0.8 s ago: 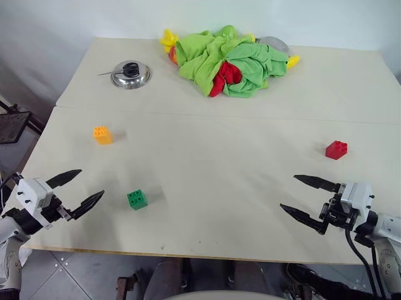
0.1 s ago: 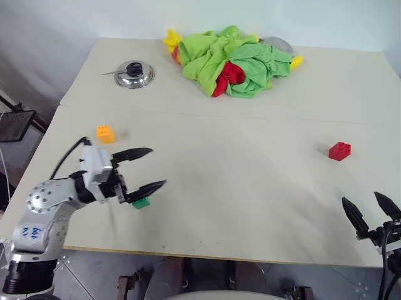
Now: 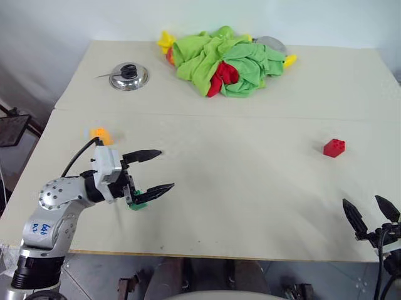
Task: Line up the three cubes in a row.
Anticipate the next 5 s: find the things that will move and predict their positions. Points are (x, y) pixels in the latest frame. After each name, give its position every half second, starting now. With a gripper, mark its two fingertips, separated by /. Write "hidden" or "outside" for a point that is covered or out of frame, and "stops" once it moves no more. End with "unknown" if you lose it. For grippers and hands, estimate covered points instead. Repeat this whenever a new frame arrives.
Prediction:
red toy brick: (336, 150) (315, 149) (294, 147) (269, 159) (250, 161) (254, 162) stops
green toy brick: (133, 201) (133, 201) (133, 201) (133, 201) (133, 201) (133, 201) (133, 201) (135, 198) (161, 170) (215, 165) (215, 163)
left gripper: (162, 152)/(175, 184) (160, 150)/(173, 181) (158, 148)/(170, 179) (155, 149)/(167, 178) (154, 149)/(165, 178) (84, 184)/(104, 203) (71, 199)/(91, 218) (124, 188)/(134, 211) (161, 160)/(168, 177) (218, 157)/(219, 169) (191, 148)/(192, 171)
right gripper: (375, 195)/(343, 199) (342, 174)/(319, 182) (308, 153)/(295, 164) (269, 151)/(266, 165) (249, 151)/(249, 167) (253, 167)/(256, 196) (262, 175)/(265, 212) (273, 176)/(275, 212) (289, 181)/(288, 216) (315, 178)/(299, 208) (295, 165)/(283, 196)

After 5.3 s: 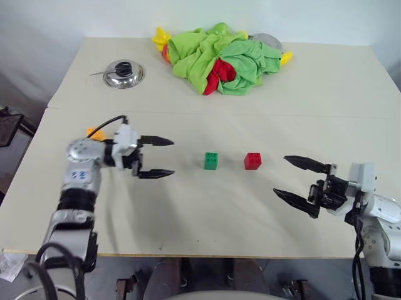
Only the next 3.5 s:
orange toy brick: (99, 136) (99, 136) (99, 136) (121, 139) (157, 144) (171, 159) (172, 162) (172, 162)
left gripper: (175, 143)/(175, 172) (26, 197)/(59, 201) (66, 144)/(95, 142) (112, 133)/(132, 138) (157, 138)/(166, 151) (173, 152)/(175, 167) (180, 154)/(180, 171) (147, 150)/(149, 176)
right gripper: (283, 157)/(273, 189) (261, 152)/(254, 187) (262, 153)/(256, 188) (271, 159)/(263, 193) (286, 166)/(277, 197) (309, 187)/(299, 220) (307, 184)/(296, 217) (306, 182)/(298, 216)

